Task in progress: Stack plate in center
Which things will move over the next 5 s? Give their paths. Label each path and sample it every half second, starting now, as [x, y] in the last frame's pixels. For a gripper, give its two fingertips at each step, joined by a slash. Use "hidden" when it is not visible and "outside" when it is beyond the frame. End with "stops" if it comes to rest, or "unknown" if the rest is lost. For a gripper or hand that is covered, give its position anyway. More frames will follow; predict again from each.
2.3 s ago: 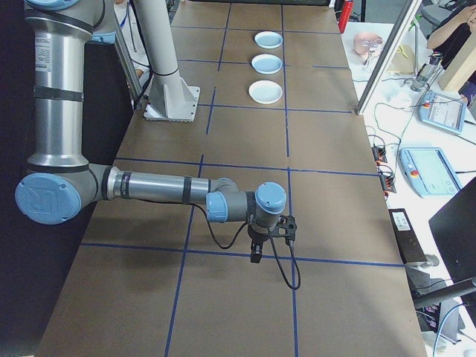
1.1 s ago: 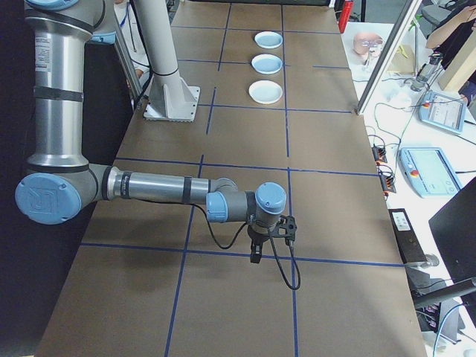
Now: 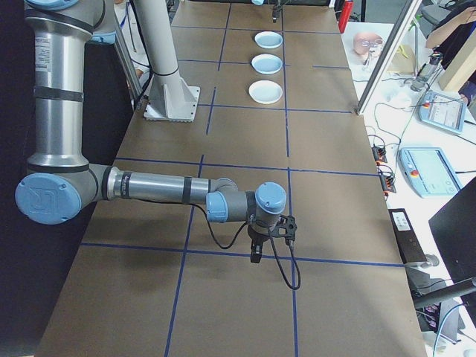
light blue plate: [269, 39] [269, 39] [269, 39] [268, 39] [268, 39] [263, 36] [267, 41] [272, 46] [268, 57] [267, 61] [267, 62]
right gripper: [274, 22]/[274, 20] [273, 27]/[273, 25] [271, 32]/[271, 29] [270, 35]/[270, 33] [270, 34]/[270, 33] [265, 31]/[265, 29] [269, 36]/[269, 34] [274, 41]/[274, 40] [271, 51]/[271, 50] stops

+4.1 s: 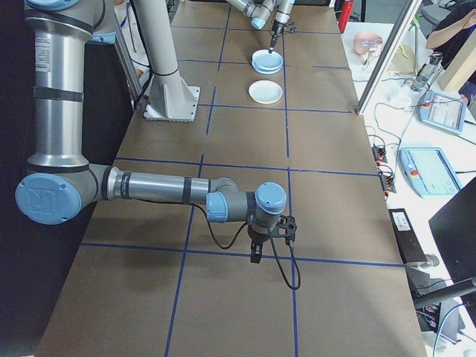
white plate: [266, 91] [266, 91] [266, 91] [266, 91] [266, 91] [266, 91] [266, 91] [266, 91] [265, 90] [266, 84] [268, 73]
right gripper: [270, 54]/[270, 52] [271, 54]/[271, 52] [271, 54]/[271, 51] [271, 58]/[271, 55] [270, 65]/[270, 62] [270, 72]/[270, 69] [268, 79]/[268, 76] [265, 83]/[265, 81] [264, 83]/[264, 82] [266, 76]/[266, 75] [268, 66]/[268, 64]

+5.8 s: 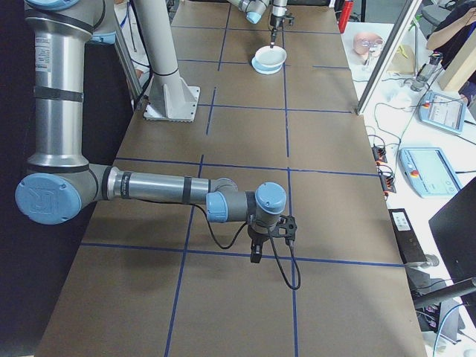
right gripper: [271, 48]/[271, 47] [270, 49]/[270, 48] [269, 50]/[269, 48] [269, 50]/[269, 49] [270, 49]/[270, 47] [272, 47]/[272, 44] [273, 43]/[273, 40] [276, 17]/[276, 14] outside outside outside

